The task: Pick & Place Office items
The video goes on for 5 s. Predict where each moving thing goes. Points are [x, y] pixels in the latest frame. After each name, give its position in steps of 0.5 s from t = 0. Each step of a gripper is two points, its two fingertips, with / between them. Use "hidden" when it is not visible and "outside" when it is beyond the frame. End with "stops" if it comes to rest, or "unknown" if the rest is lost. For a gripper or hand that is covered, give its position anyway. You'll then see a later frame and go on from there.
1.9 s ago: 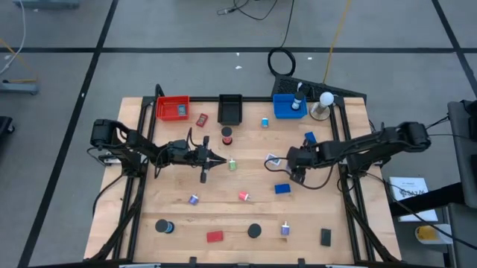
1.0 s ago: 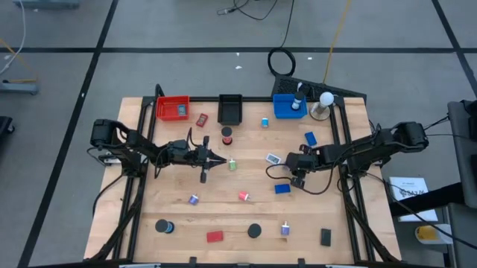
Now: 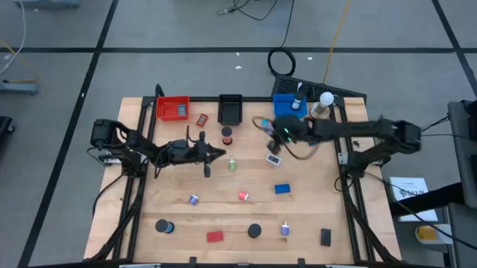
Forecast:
small purple bottle: [268, 128] [254, 117] [240, 106] [232, 101] [232, 106] stops
robot's left gripper: [226, 151]/[226, 152] [226, 151]/[226, 153] [226, 151]/[226, 153] [226, 152]/[226, 153] [226, 152]/[226, 153] [226, 152]/[226, 154] [226, 153]/[227, 154] [229, 153]/[229, 154] [222, 156]/[222, 156] [212, 162]/[213, 164] [215, 178]/[215, 180]
robot's right gripper: [269, 134]/[270, 132] [246, 106]/[247, 104] [232, 106]/[233, 105] [234, 105]/[236, 104] [235, 105]/[237, 103] [241, 109]/[241, 109] [259, 136]/[259, 136] [270, 143]/[270, 143] [272, 146]/[272, 146] stops

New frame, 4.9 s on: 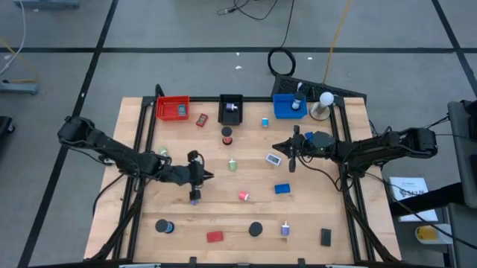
robot's left gripper: [214, 175]/[214, 176] [209, 185]/[211, 194] [195, 191]/[203, 205] [190, 193]/[196, 203] [194, 189]/[197, 194] [198, 175]/[202, 185] [198, 175]/[201, 186] [200, 176]/[202, 185] [199, 178]/[201, 186] [207, 152]/[209, 158] [221, 106]/[223, 111]

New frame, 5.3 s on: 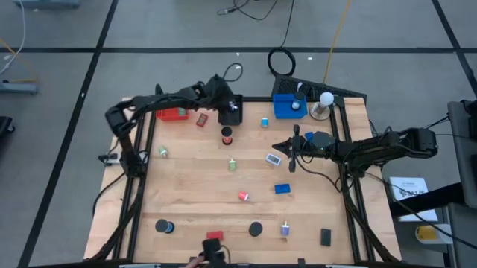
robot's left gripper: [229, 102]/[231, 107] [231, 108]/[232, 113] [229, 110]/[231, 115] [226, 104]/[229, 113] [226, 97]/[228, 103] [223, 112]/[223, 113] [216, 126]/[216, 127] stops
robot's right gripper: [272, 146]/[272, 145] [272, 146]/[272, 145] [272, 146]/[272, 145] [272, 146]/[272, 145] [272, 146]/[272, 145] [272, 146]/[272, 145] [272, 146]/[272, 145] [272, 145]/[272, 145] [295, 139]/[295, 139] [306, 140]/[310, 138] [307, 140]/[317, 137]

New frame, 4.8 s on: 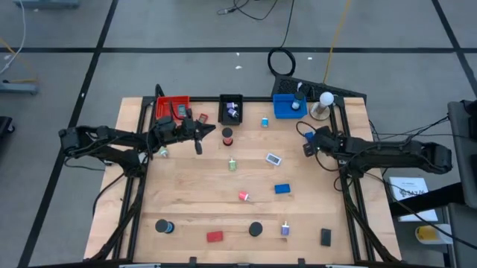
blue rectangular eraser: [311, 138] [308, 138] [306, 138] [305, 138] [293, 142] [282, 151] [269, 157] [265, 157] stops
robot's left gripper: [216, 126]/[216, 127] [216, 126]/[216, 127] [216, 126]/[216, 127] [216, 126]/[216, 127] [224, 142]/[224, 143] [243, 148]/[243, 153] [256, 148]/[258, 157] [257, 149]/[258, 158] [264, 155]/[266, 162] [268, 158]/[268, 161] [268, 158]/[268, 160]
robot's right gripper: [310, 140]/[319, 137] [305, 140]/[315, 136] [301, 141]/[311, 138] [304, 141]/[311, 139] [294, 147]/[300, 143] [282, 155]/[285, 148] [269, 161]/[272, 154] [265, 160]/[268, 153] stops

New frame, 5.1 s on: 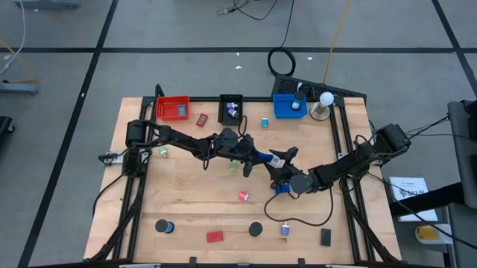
blue rectangular eraser: [265, 157] [262, 155] [262, 154] [247, 142] [194, 115] hidden hidden hidden hidden hidden hidden
robot's left gripper: [267, 158]/[267, 160] [266, 156]/[266, 158] [264, 155]/[264, 157] [255, 144]/[255, 146] [196, 116]/[198, 118] [169, 104]/[171, 105] [171, 103]/[172, 105] [171, 105]/[175, 108] [172, 104]/[176, 108] [172, 101]/[178, 107] [207, 113]/[207, 114]
robot's right gripper: [264, 162]/[269, 151] [268, 155]/[277, 144] [269, 154]/[278, 143] [270, 154]/[277, 146] [273, 151]/[274, 150] stops

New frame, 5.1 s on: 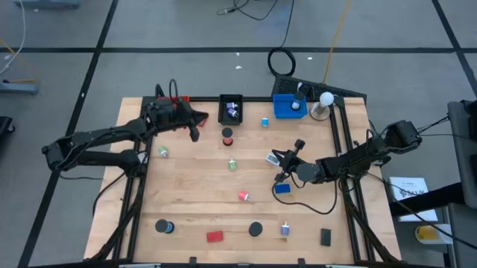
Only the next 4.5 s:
red stamp with black top: [227, 136] [227, 136] [227, 136] [227, 136] [227, 136] [227, 136] [228, 136] [230, 135] [233, 135] [248, 136]
robot's left gripper: [208, 114]/[209, 115] [212, 134]/[212, 135] [212, 153]/[212, 154] [217, 160]/[217, 160] [221, 160]/[221, 161] [223, 135]/[227, 141] [223, 127]/[231, 138] [229, 126]/[235, 135] [235, 127]/[240, 134] [256, 127]/[259, 135]
robot's right gripper: [272, 150]/[272, 150] [272, 150]/[272, 150] [272, 151]/[272, 151] [270, 165]/[272, 161] [265, 194]/[266, 181] [260, 191]/[262, 176] stops

